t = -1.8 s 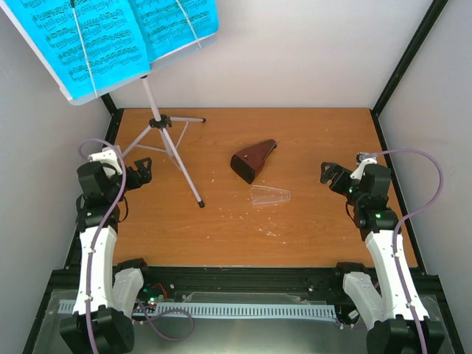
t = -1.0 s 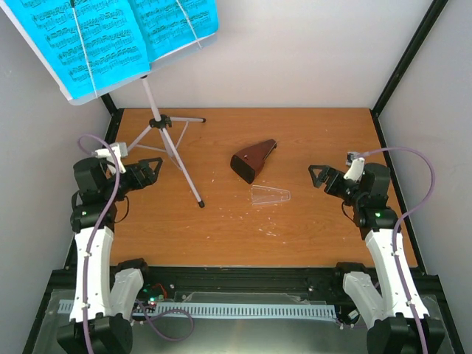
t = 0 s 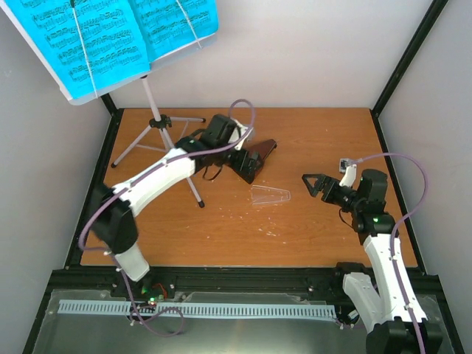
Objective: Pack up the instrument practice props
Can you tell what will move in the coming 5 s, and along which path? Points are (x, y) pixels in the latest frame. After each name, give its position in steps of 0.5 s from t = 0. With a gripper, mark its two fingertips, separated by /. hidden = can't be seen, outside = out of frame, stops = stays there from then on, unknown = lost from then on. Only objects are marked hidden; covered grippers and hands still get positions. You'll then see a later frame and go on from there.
brown wooden metronome: (252, 160) (252, 160) (252, 160) (252, 160) (257, 162) (244, 181) (236, 193) (237, 194) (237, 194) (237, 195) (230, 201)
robot's left gripper: (240, 155)/(262, 164) (242, 130)/(264, 136) (247, 134)/(266, 139) (252, 144)/(269, 148) (259, 150)/(275, 158) (248, 165)/(262, 174) (233, 178)/(252, 189) (243, 169)/(261, 181) (240, 172)/(258, 186) (242, 176)/(257, 189) (238, 183)/(249, 193)
robot's right gripper: (304, 176)/(321, 182) (302, 178)/(319, 183) (302, 178)/(319, 184) (302, 179)/(318, 185) (301, 181)/(318, 187) (301, 186)/(317, 192) (299, 193)/(314, 200) (298, 195)/(312, 203) (297, 197)/(311, 206) stops

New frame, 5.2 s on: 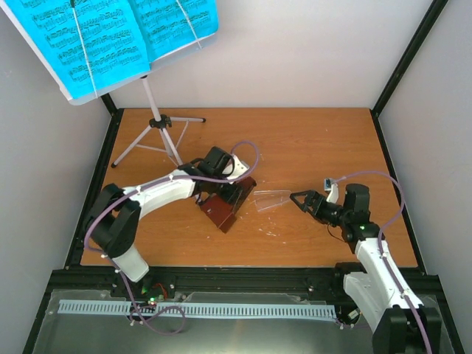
brown wooden metronome: (227, 204) (232, 209) (233, 211) (238, 212) (246, 212) (248, 215) (247, 215) (247, 215) (246, 215) (245, 215) (240, 216)
robot's left gripper: (235, 187)/(245, 196) (239, 191)/(248, 201) (241, 193)/(249, 204) (238, 182)/(251, 198) (222, 161)/(240, 174) (213, 173)/(229, 177) (206, 187)/(222, 187) (210, 199)/(226, 198) (216, 216)/(227, 213) (221, 215)/(230, 213) (220, 209)/(230, 208)
robot's right gripper: (291, 196)/(304, 205) (255, 191)/(269, 194) (245, 188)/(255, 189) (245, 188)/(254, 188) (257, 190)/(268, 187) (246, 196)/(259, 191) (243, 195)/(265, 186) (270, 186)/(292, 186) (265, 215)/(276, 216) (260, 217)/(268, 217) (248, 228)/(256, 226)

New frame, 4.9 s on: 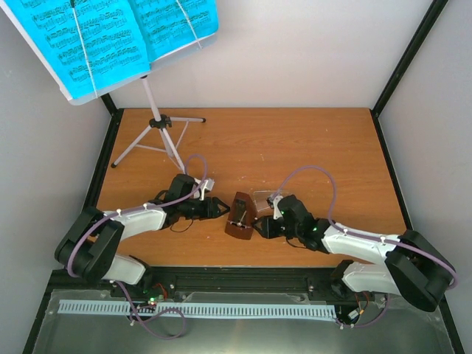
robot's left gripper: (221, 211)/(230, 210) (211, 200)/(225, 199) (179, 145)/(201, 149) (163, 147)/(188, 153) (163, 146)/(188, 152) (164, 147)/(189, 153) (164, 147)/(189, 153) (184, 151)/(203, 162) (223, 177)/(228, 189) (231, 187)/(234, 196) (235, 192)/(236, 200)
robot's right gripper: (252, 224)/(260, 223) (249, 223)/(260, 220) (251, 210)/(270, 198) (231, 214)/(247, 190) (224, 211)/(242, 188) (226, 210)/(245, 190) (229, 210)/(245, 194) (230, 210)/(244, 196) stops

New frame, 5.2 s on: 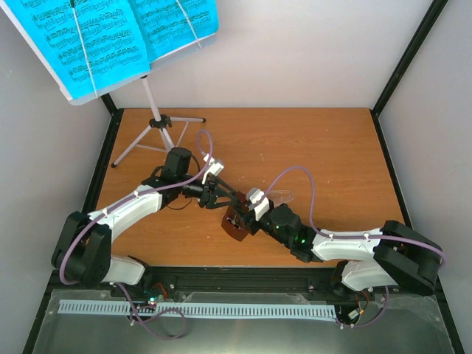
robot's left gripper: (235, 193)/(237, 201) (236, 193)/(237, 200) (236, 193)/(237, 200) (229, 179)/(237, 194) (220, 187)/(229, 203) (225, 193)/(233, 207) (233, 200)/(240, 215) (231, 203)/(239, 217) (229, 201)/(239, 214) (232, 197)/(240, 208) (234, 199)/(240, 209)
robot's right gripper: (233, 207)/(244, 196) (232, 207)/(244, 195) (232, 206)/(244, 194) (230, 207)/(252, 188) (260, 192)/(285, 179) (266, 206)/(287, 203) (257, 215)/(278, 214) (257, 207)/(278, 207) (268, 199)/(290, 201) (270, 201)/(292, 204) (271, 202)/(293, 204)

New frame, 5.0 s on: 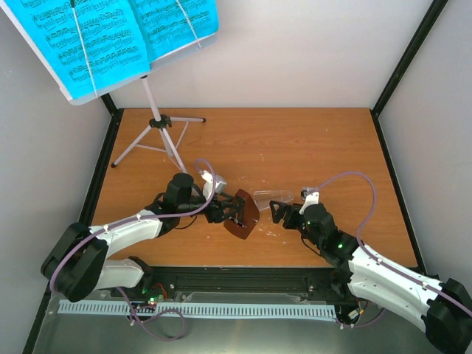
brown wooden metronome: (241, 215) (242, 215) (240, 212) (236, 206) stops
clear plastic metronome cover: (272, 199) (272, 199) (272, 199) (272, 199) (272, 199) (272, 199) (272, 199) (272, 199) (270, 198) (275, 199) (280, 187)
robot's left gripper: (234, 199)/(240, 209) (224, 203)/(235, 216) (225, 213)/(235, 221) (224, 211)/(235, 221) (207, 150)/(227, 161) (187, 127)/(212, 141) (187, 139)/(211, 152) (183, 135)/(208, 149) (184, 133)/(207, 148) (194, 137)/(214, 153) (229, 157)/(239, 175)
robot's right gripper: (271, 202)/(293, 205) (269, 208)/(288, 211) (252, 208)/(265, 208) (245, 195)/(259, 195) (273, 186)/(293, 188) (281, 202)/(296, 204) (281, 196)/(294, 196) (282, 193)/(291, 194) (286, 193)/(289, 193) (292, 193)/(294, 193) (305, 184)/(306, 184)

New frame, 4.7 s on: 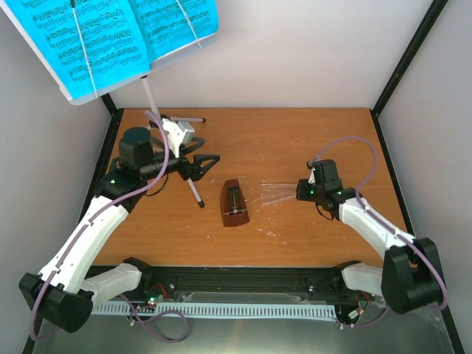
clear plastic metronome cover: (280, 192) (280, 183) (278, 181) (275, 181) (275, 181) (278, 179) (282, 169) (286, 165) (287, 167) (288, 168) (296, 176)
robot's left gripper: (205, 142)/(219, 158) (243, 167)/(251, 185) (257, 183)/(263, 200) (258, 189)/(263, 202) (260, 191)/(263, 200) (262, 196)/(263, 196) (268, 176)/(269, 176) (266, 175)/(266, 175) (265, 174)/(265, 174) (267, 171)/(265, 176) (224, 160)/(232, 167)
robot's right gripper: (300, 187)/(301, 187) (306, 179)/(306, 179) (299, 176)/(300, 176) (297, 176)/(297, 176) (297, 176)/(297, 176) (294, 175)/(302, 177) (309, 159)/(332, 158) (297, 157)/(308, 153) (286, 159)/(290, 153) (286, 157)/(291, 153) (294, 171)/(307, 169)

